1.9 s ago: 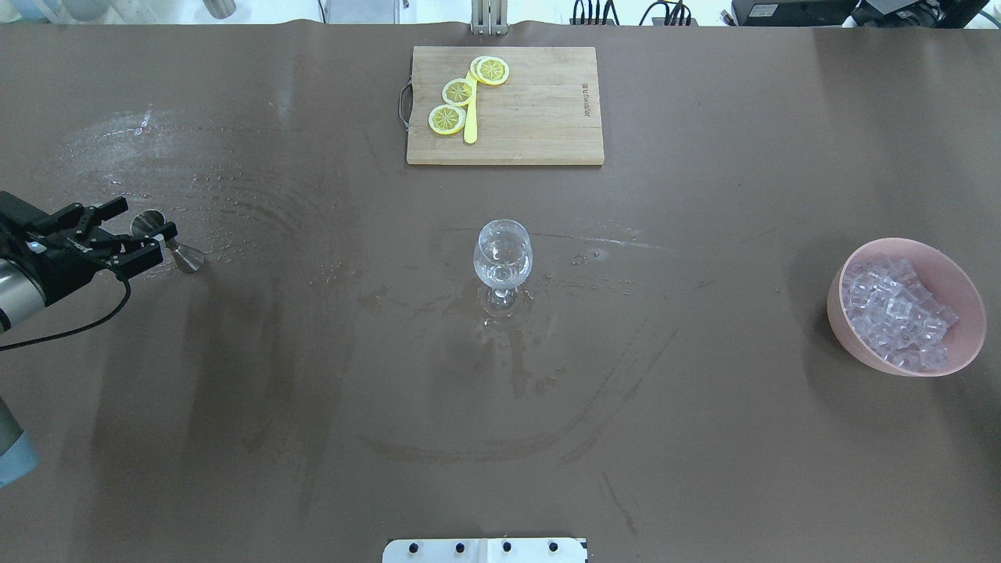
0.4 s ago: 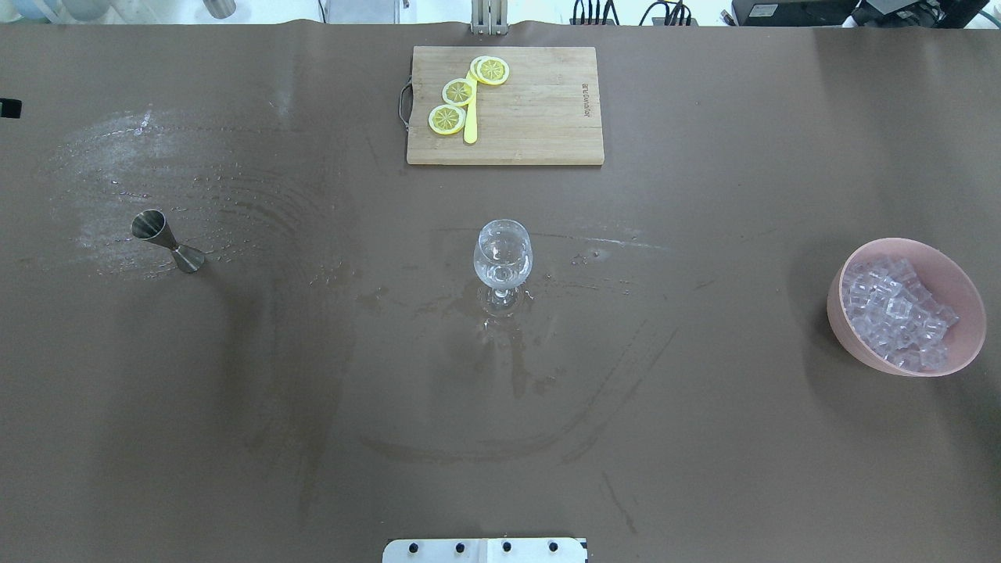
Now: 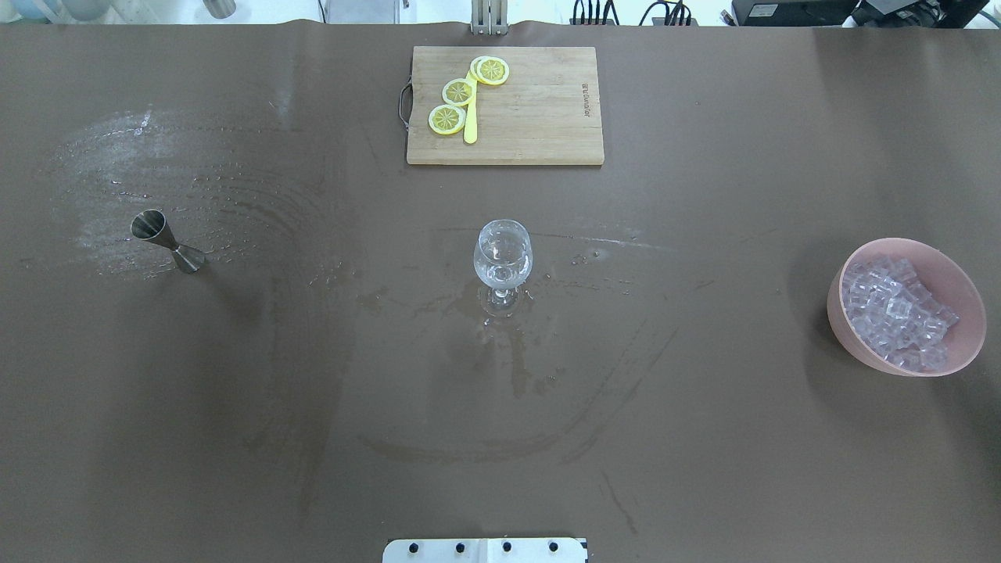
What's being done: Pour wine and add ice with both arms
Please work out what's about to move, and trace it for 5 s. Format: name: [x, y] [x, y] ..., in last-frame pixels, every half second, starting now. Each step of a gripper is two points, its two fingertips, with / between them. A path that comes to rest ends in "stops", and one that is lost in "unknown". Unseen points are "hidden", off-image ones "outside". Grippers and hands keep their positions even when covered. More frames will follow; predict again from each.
clear ice cube: [884, 310] [884, 310] [884, 310] [884, 310] [884, 310] [884, 310] [884, 310] [884, 310] [884, 310] [882, 299] [878, 279]
robot's right gripper: outside outside outside [997, 186]/outside [940, 240]/[999, 243] [877, 283]/[939, 289] [877, 296]/[928, 301] [881, 303]/[923, 306] [882, 313]/[920, 316] [887, 317]/[911, 319] [887, 312]/[900, 313]

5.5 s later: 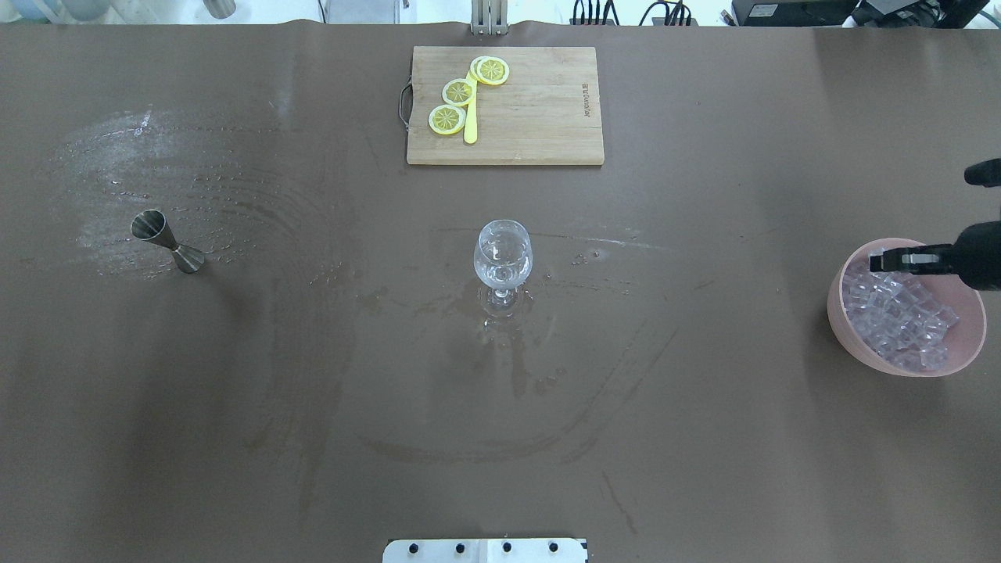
clear ice cube: [874, 260] [771, 243] [669, 226] [574, 220] [521, 234] [502, 239] [501, 242] [500, 245] [501, 253] stops
robot's right gripper: [874, 274]/[887, 275] [773, 192]/[788, 193] [649, 185]/[665, 186] [569, 222]/[587, 222] [515, 239]/[533, 240] [490, 236]/[507, 236] [493, 239]/[510, 239] [481, 240]/[516, 241] [458, 240]/[532, 240] [491, 195]/[567, 200] [617, 138]/[691, 134]

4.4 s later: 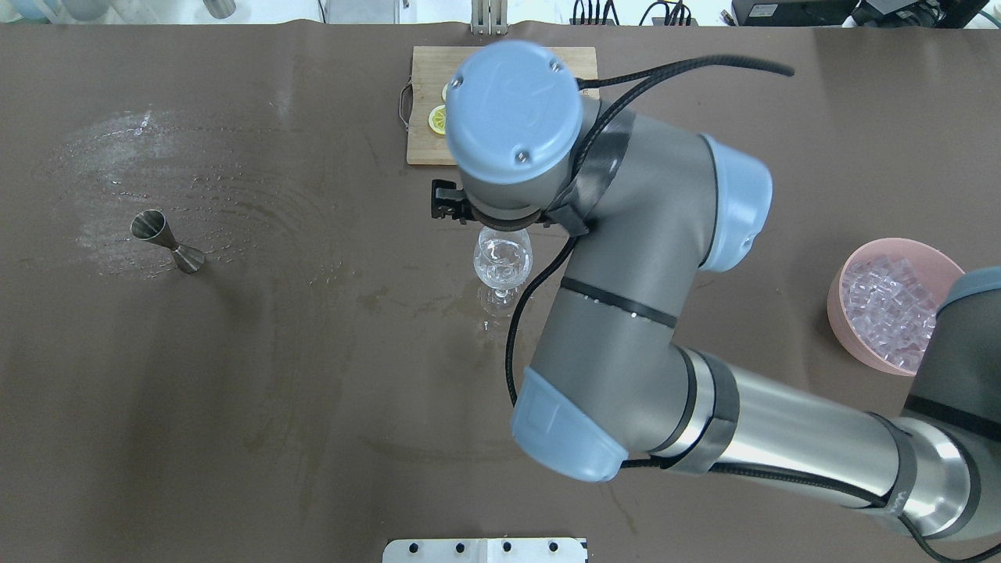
robot's right gripper: [474, 211]/[550, 215] [582, 148]/[656, 148] [735, 124]/[804, 112] [902, 141]/[966, 121] outside outside outside outside outside outside outside

